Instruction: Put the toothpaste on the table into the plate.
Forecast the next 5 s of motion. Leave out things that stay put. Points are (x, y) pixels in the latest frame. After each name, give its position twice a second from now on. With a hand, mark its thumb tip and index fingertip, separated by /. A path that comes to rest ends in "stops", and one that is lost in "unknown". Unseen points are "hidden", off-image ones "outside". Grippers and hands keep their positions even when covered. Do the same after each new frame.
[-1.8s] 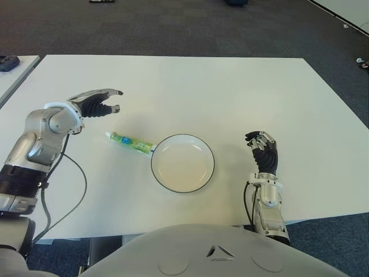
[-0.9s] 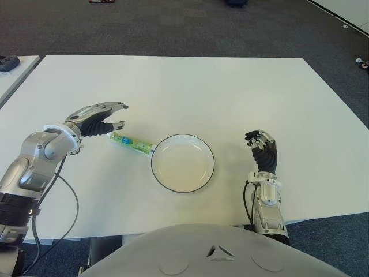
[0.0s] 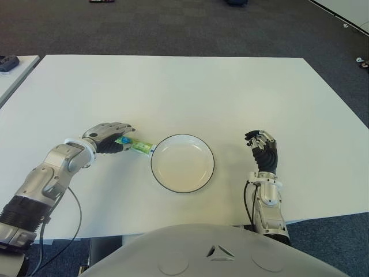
green toothpaste tube: (132, 143) (132, 143) (132, 143) (132, 143) (132, 143) (133, 141) (134, 139) (135, 138) (133, 136) (131, 135) (128, 136)
left robot hand: (130, 147)/(134, 130) (132, 149)/(137, 132) (131, 153)/(135, 137) (133, 152)/(138, 136) (133, 152)/(139, 136) (134, 149)/(141, 133) (136, 147)/(142, 131) (138, 145)/(143, 129) (138, 141)/(142, 128) (137, 136)/(141, 128) (137, 136)/(141, 129)

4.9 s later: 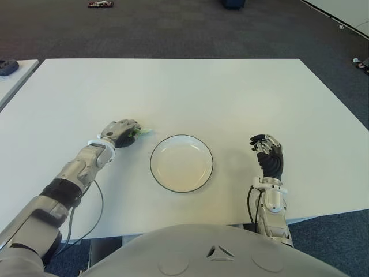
green toothpaste tube: (128, 134) (129, 140) (130, 142) (131, 138) (132, 126) (135, 107) (146, 95) (164, 100) (182, 117) (184, 131) (183, 142)
left robot hand: (137, 135)/(140, 128) (140, 139)/(143, 133) (142, 140)/(144, 135) (142, 138)/(144, 130) (142, 126)/(143, 117) (144, 107)/(145, 98) (153, 96)/(157, 86) (171, 102)/(176, 92) (190, 123)/(198, 115) (191, 139)/(200, 132) (190, 150)/(198, 144)
right robot hand: (253, 149)/(250, 139) (253, 149)/(251, 139) (254, 149)/(251, 139) (253, 148)/(250, 139) (251, 147)/(248, 138) (249, 145)/(245, 136) stops

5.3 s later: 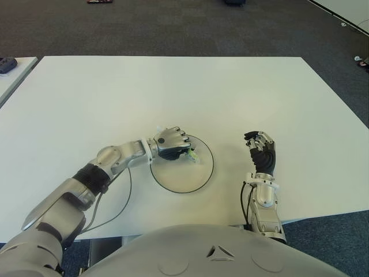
green toothpaste tube: (179, 145) (176, 143) (177, 146) (178, 162) stops
left robot hand: (187, 153)/(193, 148) (184, 152)/(192, 147) (184, 151)/(198, 135) (189, 154)/(204, 124) (188, 147)/(198, 117) (181, 136)/(183, 109) (174, 124)/(168, 100) (168, 117)/(159, 98) (163, 116)/(153, 102) (160, 120)/(150, 109) (160, 125)/(150, 117)
right robot hand: (248, 144)/(244, 136) (250, 144)/(247, 136) (248, 143)/(245, 135) (248, 142)/(245, 134) (247, 141)/(245, 133) (248, 141)/(245, 133) (248, 142)/(245, 134) (246, 141)/(243, 133) (244, 138)/(241, 130) (243, 131)/(239, 124) (239, 128)/(236, 120)

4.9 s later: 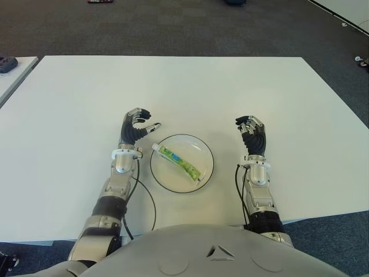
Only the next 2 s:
left robot hand: (160, 124)/(150, 116) (160, 128)/(150, 120) (159, 132)/(149, 125) (160, 132)/(149, 125) (157, 132)/(146, 126)

